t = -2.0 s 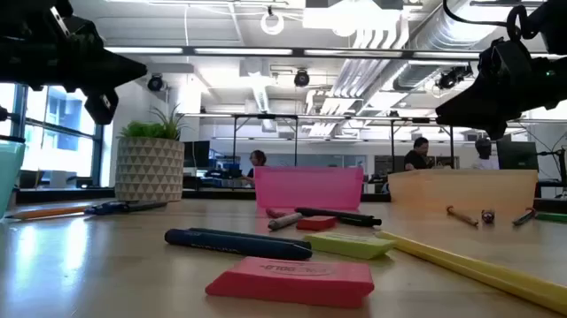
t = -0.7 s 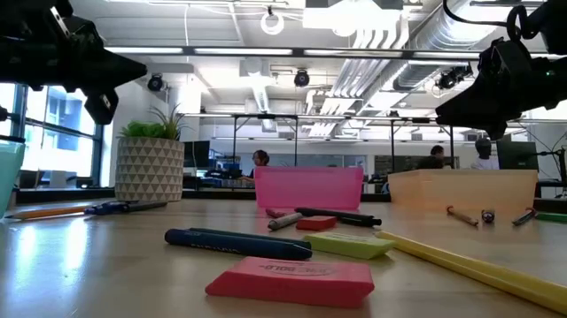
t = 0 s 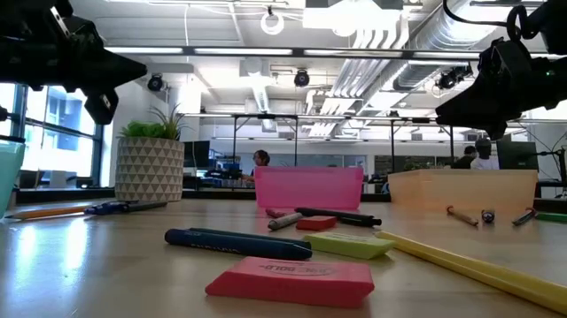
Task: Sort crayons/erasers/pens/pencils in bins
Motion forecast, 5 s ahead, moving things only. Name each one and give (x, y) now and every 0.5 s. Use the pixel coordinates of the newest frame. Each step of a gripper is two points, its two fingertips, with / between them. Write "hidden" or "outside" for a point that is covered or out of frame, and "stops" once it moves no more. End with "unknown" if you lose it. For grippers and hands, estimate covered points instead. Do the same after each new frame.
robot's left gripper: (146, 71)/(146, 71) (146, 71)/(146, 71) (146, 71)/(146, 71) (146, 71)/(146, 71) (146, 72)/(146, 71) (148, 78)/(146, 66) (149, 51)/(148, 41) (147, 54)/(149, 48) (126, 109)/(132, 105) (101, 153)/(110, 152) (99, 182)/(109, 181)

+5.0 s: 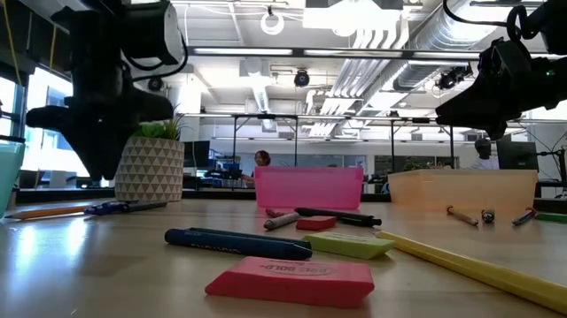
orange pencil with eraser cap: (78, 209) (78, 209) (77, 209) (76, 209) (73, 209) (83, 185) (84, 125) hidden hidden hidden hidden
black pen: (144, 206) (144, 206) (144, 206) (144, 206) (160, 207) (170, 208) stops
robot's left gripper: (99, 182)/(109, 181) (103, 197)/(112, 197) (103, 209)/(112, 210) (104, 212)/(110, 213) (108, 212)/(109, 212) (118, 190)/(119, 190) (128, 133)/(128, 133) (54, 70)/(54, 69) outside outside outside

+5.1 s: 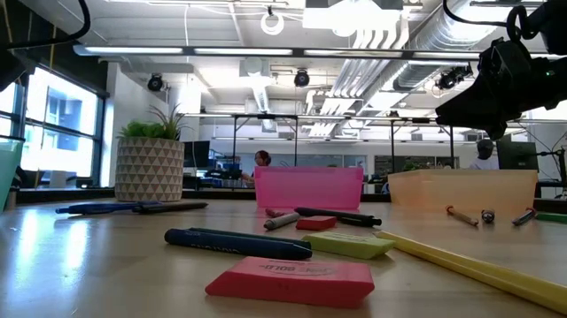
brown-orange pencil with red eraser cap: (462, 216) (462, 216) (462, 216) (462, 216) (462, 216) (462, 216) (462, 216) (462, 216) (462, 216) (462, 216) (478, 213)
silver pen with dark grip: (488, 216) (488, 216) (488, 216) (488, 216) (488, 216) (488, 216) (488, 216) (488, 216) (488, 216) (488, 216) (501, 215)
robot's left gripper: outside outside outside (124, 60)/(131, 46) (178, 84)/(184, 75) (195, 93)/(200, 85) stops
robot's right gripper: (436, 114)/(436, 122) (435, 111)/(436, 120) (433, 104)/(435, 117) (430, 93)/(433, 109) (429, 63)/(429, 80) (430, 61)/(434, 77) (430, 107)/(442, 118) (439, 164)/(455, 170) (444, 198)/(463, 201) (444, 218)/(461, 219) (453, 217)/(455, 217)

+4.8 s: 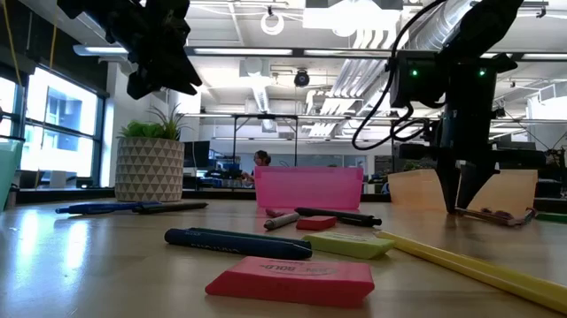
brown-orange pencil with red eraser cap: (483, 216) (471, 210) (444, 170) (424, 127) (424, 104) (413, 90) (387, 68) (349, 44) (306, 29) (276, 22) (269, 24)
robot's left gripper: (196, 93)/(199, 86) (195, 93)/(199, 86) (195, 93)/(199, 87) (195, 94)/(199, 88) (192, 99)/(197, 94) (192, 99)/(196, 94) (193, 98)/(197, 92) (211, 75)/(216, 63) (232, 41)/(234, 19) (257, 30)/(256, 6) (275, 22)/outside
robot's right gripper: (454, 219)/(458, 219) (435, 205)/(437, 205) (410, 167)/(412, 168) (393, 109)/(394, 110) (398, 88)/(399, 89) (374, 72)/(374, 73) (351, 40)/(351, 41) (323, 8)/(324, 9) outside outside outside

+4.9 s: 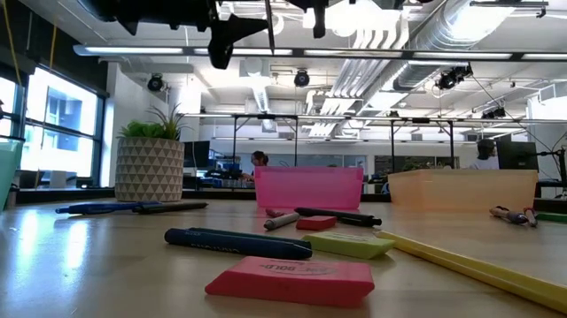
brown-orange pencil with red eraser cap: (269, 24) (268, 26) (266, 32) (256, 43) (214, 63) (124, 62) (67, 33) (17, 82) hidden hidden hidden
robot's left gripper: (272, 23)/outside (277, 30)/(278, 14) (277, 24)/(278, 22) (264, 53)/(264, 52) (219, 70)/(220, 70) (132, 77)/(132, 76) (20, 45)/(20, 44) outside outside outside outside
robot's right gripper: outside outside outside outside/(266, 11) (262, 1)/(267, 20) outside/(266, 19) (270, 14)/(273, 34) (306, 24)/(300, 39) (327, 71)/(307, 80) (349, 157)/(319, 156) (345, 193)/(313, 187)

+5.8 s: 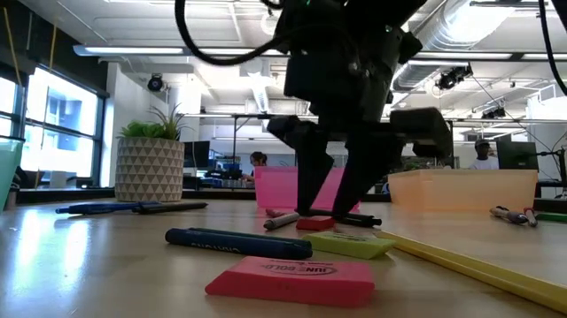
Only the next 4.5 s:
red eraser: (316, 223) (316, 223) (319, 223) (333, 211) (291, 138) (290, 129) (310, 158) (323, 178) (323, 183) (323, 196)
robot's left gripper: (0, 32)/(8, 14) (61, 53)/(69, 39) (66, 60)/(73, 47) (103, 77)/(110, 68) (131, 90)/(137, 83) (149, 100)/(156, 94) (146, 115)/(156, 108) (113, 152)/(128, 149) (92, 183)/(107, 186) (98, 186)/(113, 189)
robot's right gripper: (334, 221)/(304, 213) (344, 234)/(319, 228) (352, 246)/(339, 243) (345, 207)/(337, 207) (298, 133)/(296, 135) (295, 126)/(296, 127) (315, 163)/(317, 164) (323, 180)/(325, 180) stops

